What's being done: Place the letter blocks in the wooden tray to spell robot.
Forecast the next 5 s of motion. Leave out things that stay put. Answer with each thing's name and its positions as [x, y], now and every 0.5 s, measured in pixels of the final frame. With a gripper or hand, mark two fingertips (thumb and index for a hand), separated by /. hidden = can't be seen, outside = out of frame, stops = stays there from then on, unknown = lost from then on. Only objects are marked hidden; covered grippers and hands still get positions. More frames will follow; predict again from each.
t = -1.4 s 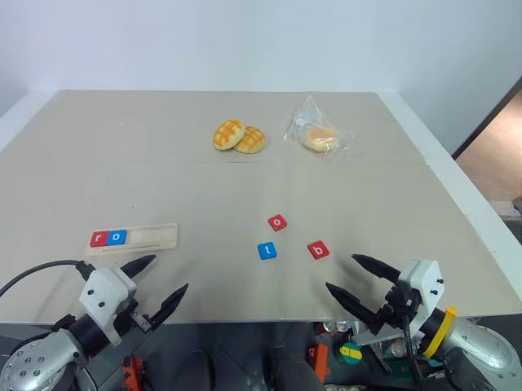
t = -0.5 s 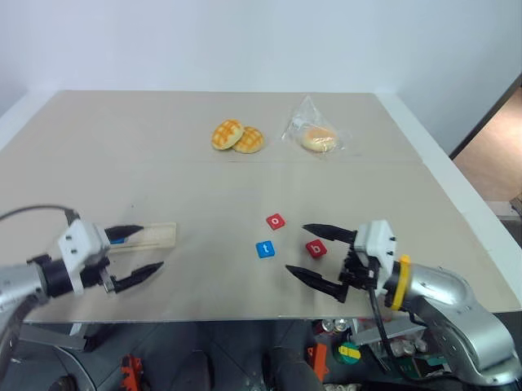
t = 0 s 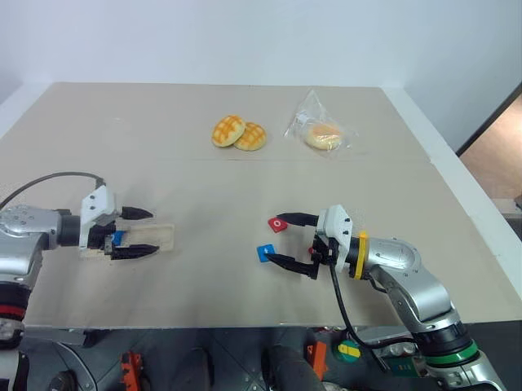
wooden tray: [128, 240] [130, 239] [132, 238] [138, 237] [185, 238] [220, 240] [235, 241] [242, 242] [250, 244] stops
red letter r block: hidden hidden hidden [105, 238] hidden hidden hidden hidden hidden [217, 237] hidden
blue letter o block: [115, 238] [118, 237] [120, 236] [126, 235] [172, 235] hidden hidden hidden hidden [233, 239] [232, 239]
red letter o block: [277, 224] [276, 222] [275, 221] [276, 220] [280, 221] [283, 221] [286, 221] [287, 221] [288, 221] [286, 221] [283, 220]
blue letter t block: [266, 253] [265, 250] [265, 248] [266, 247] [269, 247] [275, 248] [285, 249] [293, 251] [302, 253] [299, 252] [297, 251]
left gripper: [153, 216]/[159, 248] [154, 217]/[158, 247] [154, 219]/[157, 247] [159, 220]/[160, 247] [205, 224]/[204, 253] [239, 225]/[238, 255] [253, 227]/[253, 257] [259, 228]/[262, 258] [266, 230]/[270, 260] [258, 224]/[264, 261] [257, 227]/[269, 265]
right gripper: [277, 216]/[263, 254] [280, 219]/[266, 257] [283, 223]/[269, 260] [285, 224]/[270, 262] [283, 218]/[270, 256] [283, 217]/[269, 253] [287, 220]/[273, 256] [295, 222]/[281, 256] [302, 223]/[288, 257] [328, 224]/[315, 256] [333, 220]/[319, 251]

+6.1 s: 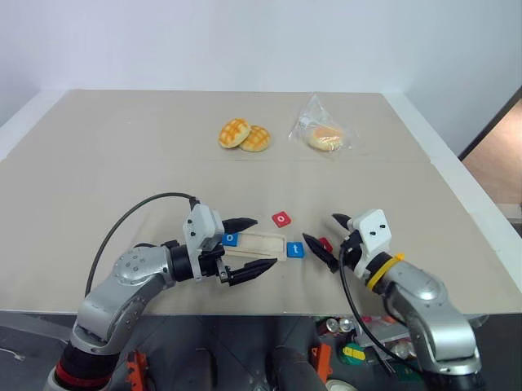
red letter b block: [323, 246] [325, 242] [326, 238] [325, 234] [325, 236] [333, 239] [333, 241] [334, 241] [333, 242] [331, 245] [329, 250]
left gripper: [258, 222]/[277, 259] [260, 223]/[279, 262] [261, 224]/[278, 263] [262, 225]/[279, 265] [266, 228]/[281, 268] [266, 228]/[282, 268] [269, 225]/[285, 265] stops
right gripper: [332, 215]/[303, 233] [334, 219]/[308, 233] [332, 223]/[315, 235] [328, 226]/[318, 238] [329, 230]/[317, 240] [337, 233]/[325, 244] [355, 206]/[328, 220] [335, 215]/[325, 243] [325, 232]/[319, 264] [326, 235]/[314, 265] [332, 244]/[320, 255]
human hand on the left: outside outside outside outside outside outside outside [2, 256]/[16, 308] [2, 308]/[5, 349] outside outside

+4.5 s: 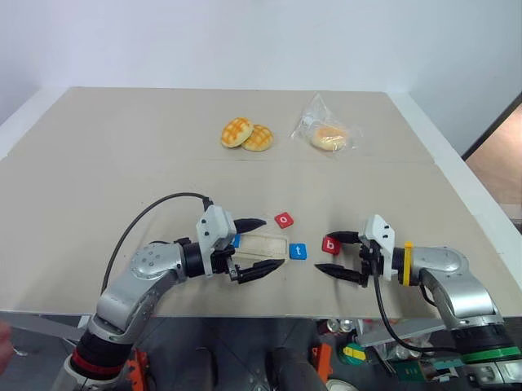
red letter b block: [331, 245] [329, 250] [317, 215] [254, 236] [248, 239] [242, 242] [244, 237] stops
left gripper: [267, 222]/[285, 260] [267, 223]/[285, 261] [243, 215]/[265, 246] [193, 221]/[214, 249] [196, 226]/[218, 256] [197, 231]/[219, 261] [197, 233]/[219, 263] [197, 233]/[219, 264] [200, 231]/[222, 262] [200, 233]/[223, 265] [207, 228]/[228, 262]
right gripper: [326, 235]/[314, 265] [332, 244]/[320, 255] [321, 209]/[309, 221] [252, 227]/[248, 244] [245, 231]/[241, 248] [239, 233]/[236, 251] [242, 228]/[238, 245] [242, 224]/[238, 242] [242, 225]/[237, 245] [246, 212]/[239, 242] [277, 177]/[259, 200]

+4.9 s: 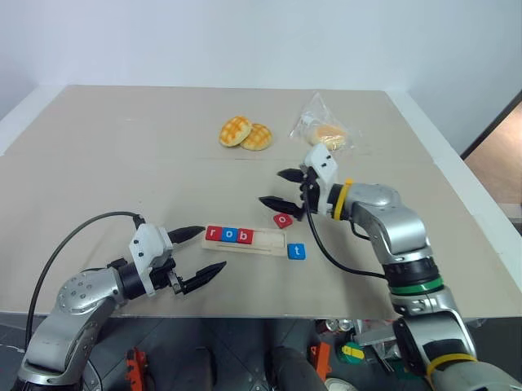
red letter o block: [283, 220] [283, 219] [281, 219] [299, 213] [317, 207] hidden hidden hidden [347, 234] [353, 231] [357, 229]
left gripper: [206, 228]/[227, 261] [212, 229]/[233, 263] [219, 229]/[239, 265] [220, 230]/[240, 266] [221, 231]/[240, 267] [222, 231]/[241, 267] [224, 230]/[242, 267] [224, 231]/[242, 268] [225, 233]/[242, 270] stops
right gripper: [277, 173]/[259, 198] [279, 192]/[262, 207] [282, 209]/[264, 217] [301, 204]/[285, 214] [320, 200]/[305, 211] [343, 209]/[329, 219] [358, 217]/[343, 226] [356, 200]/[333, 215] [354, 184]/[323, 205] [351, 191]/[330, 217] [348, 205]/[336, 232]

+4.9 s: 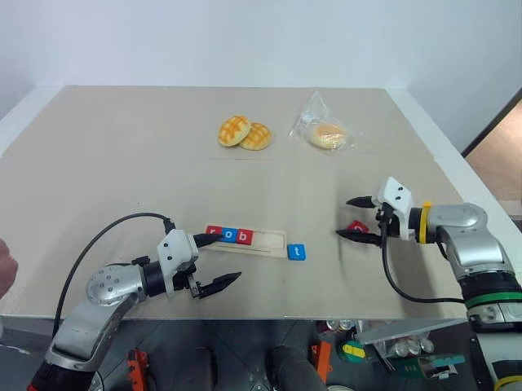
red letter o block: [357, 229] [356, 228] [355, 227] [337, 228] [326, 230] [327, 232] [325, 233] [322, 235] [321, 240] [320, 245] [290, 231]
left gripper: [224, 236]/[241, 273] [223, 237]/[241, 274] [223, 234]/[242, 270] [227, 235]/[244, 272] [231, 238]/[246, 276] [232, 239]/[247, 277] [231, 240]/[246, 277] [229, 240]/[245, 277] [229, 239]/[245, 275] [228, 237]/[244, 272] [220, 227]/[240, 258]
right gripper: [346, 203]/[335, 231] [357, 213]/[337, 234] [360, 222]/[340, 228] [344, 224]/[325, 230] [337, 223]/[312, 227] [352, 211]/[322, 222] [339, 206]/[324, 231] [324, 214]/[318, 241] [324, 225]/[316, 246] [323, 236]/[314, 251] [291, 223]/[284, 239]
human hand on the left: [2, 243]/[4, 291] outside outside outside outside outside [10, 225]/[13, 266] outside outside outside outside

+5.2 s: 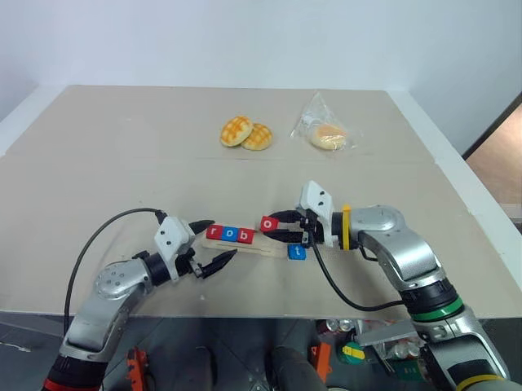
red letter o block: [269, 224] [259, 233] stops
left gripper: [214, 222]/[237, 249] [214, 222]/[238, 249] [213, 222]/[238, 249] [213, 222]/[238, 249] [213, 222]/[238, 249] [220, 228]/[242, 259] [220, 229]/[243, 260] [220, 232]/[242, 263] [223, 234]/[244, 267] [222, 237]/[243, 270] [222, 239]/[243, 271]
right gripper: [268, 216]/[263, 233] [258, 226]/[254, 242] [256, 228]/[251, 245] [257, 228]/[252, 245] [259, 213]/[250, 244] [263, 233]/[256, 248] [258, 243]/[255, 248] [268, 238]/[264, 249] [300, 232]/[293, 261] [296, 234]/[290, 268] [290, 239]/[283, 264]

